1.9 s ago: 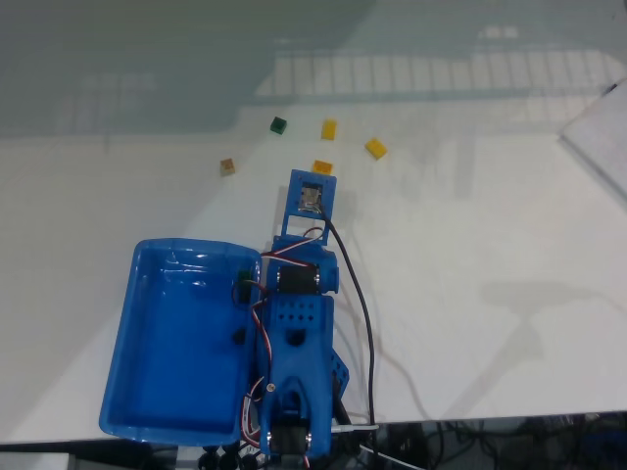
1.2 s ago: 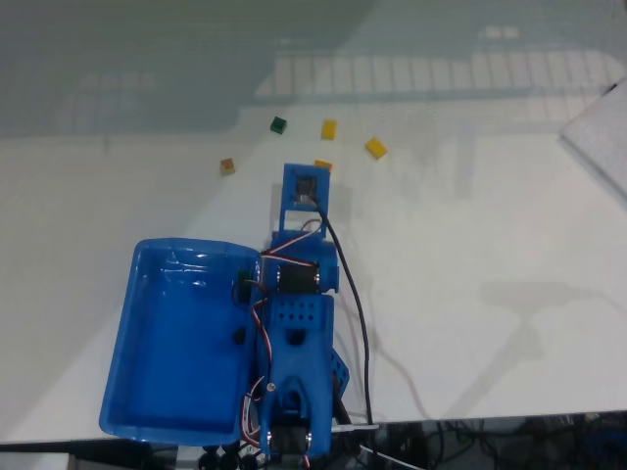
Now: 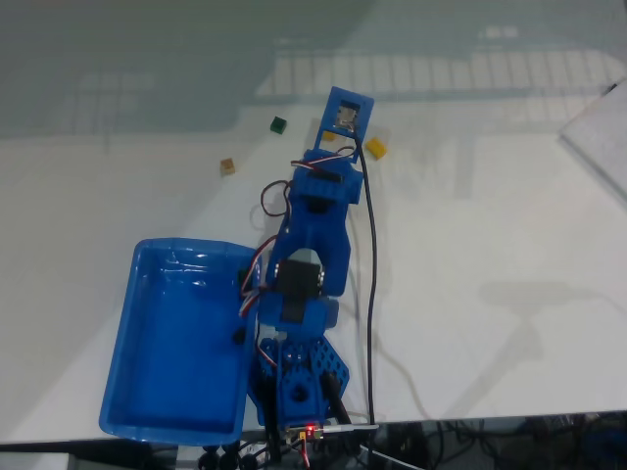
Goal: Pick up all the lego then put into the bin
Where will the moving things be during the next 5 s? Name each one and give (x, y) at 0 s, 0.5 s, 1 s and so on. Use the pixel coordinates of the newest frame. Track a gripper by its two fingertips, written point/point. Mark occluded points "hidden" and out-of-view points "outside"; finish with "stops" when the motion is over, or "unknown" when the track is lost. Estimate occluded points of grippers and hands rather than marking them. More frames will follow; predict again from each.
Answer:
yellow lego brick: hidden hidden hidden hidden hidden (183, 297) (197, 343) stops
gripper: (337, 173)/(311, 164) (337, 174)/(312, 165) (336, 173)/(318, 166) (335, 171)/(324, 167) (226, 172)/(211, 171) (178, 294)/(163, 307) (187, 228)/(142, 248) (241, 155)/(199, 152) (250, 160)/(213, 155) (249, 162)/(220, 162) (249, 165)/(231, 165)

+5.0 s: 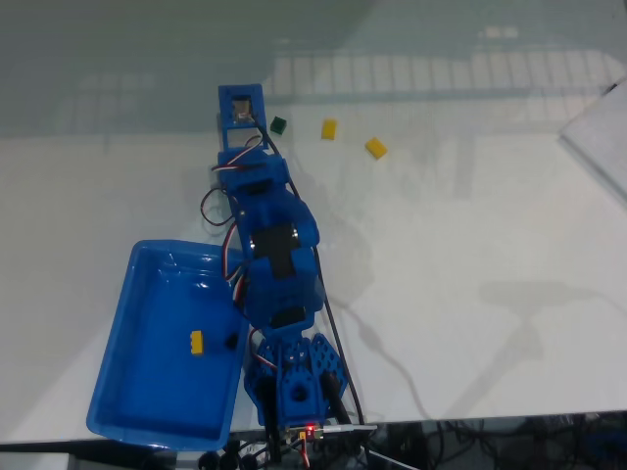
yellow lego brick: (197, 343) (197, 343) (197, 343) (197, 343) (197, 343) (207, 341) (217, 340) stops
gripper: (249, 165)/(231, 165) (249, 164)/(233, 164) (248, 163)/(242, 163) (211, 124)/(203, 124) (156, 272)/(149, 277) (175, 308)/(146, 338) (211, 133)/(158, 129) (285, 107)/(249, 83) (286, 119)/(254, 101) (293, 125)/(262, 109) (293, 129)/(267, 117)

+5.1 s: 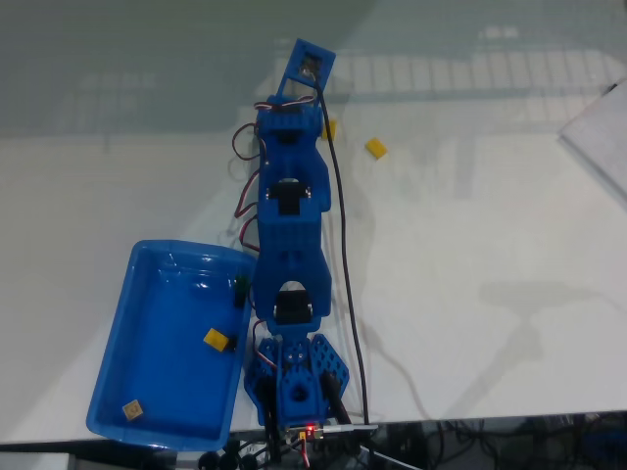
gripper: (293, 127)/(268, 116) (291, 129)/(275, 123) (289, 127)/(283, 125) (209, 113)/(201, 111) (147, 281)/(141, 286) (169, 298)/(142, 321) (262, 129)/(215, 126) (340, 123)/(301, 114) (343, 125)/(306, 117) (345, 127)/(312, 121) (345, 127)/(339, 126)

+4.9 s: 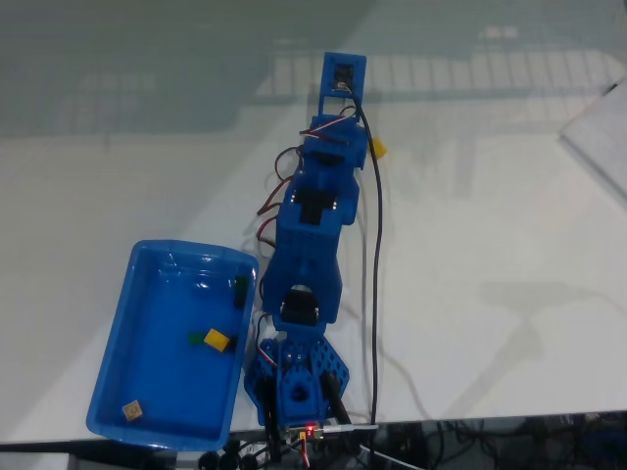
yellow lego brick: hidden hidden (197, 186) (163, 322) (167, 375) stops
gripper: (345, 127)/(339, 126) (325, 102)/(319, 101) (193, 174)/(185, 175) (172, 305)/(160, 317) (180, 236)/(133, 261) (342, 142)/(303, 124) (379, 147)/(354, 119) (380, 147)/(364, 121) (379, 151)/(365, 128) (378, 150)/(368, 135) (378, 148)/(371, 138)

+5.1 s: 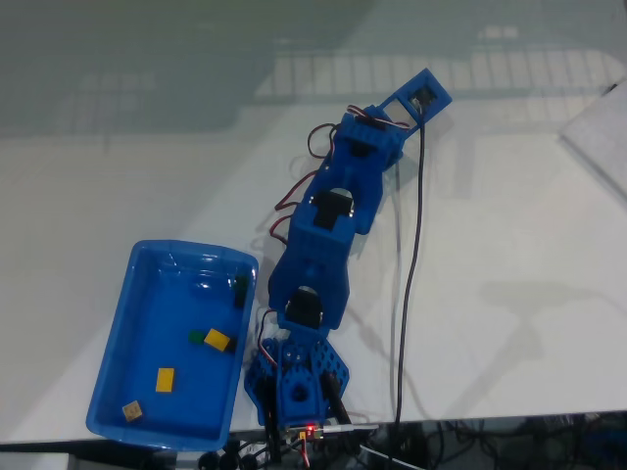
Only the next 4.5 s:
gripper: (377, 147)/(370, 138) (350, 141)/(341, 133) (247, 119)/(234, 116) (162, 272)/(151, 281) (178, 298)/(159, 319) (204, 190)/(178, 199) (301, 176)/(301, 176) (310, 211)/(310, 211) (310, 257)/(310, 257) (312, 260)/(312, 260)

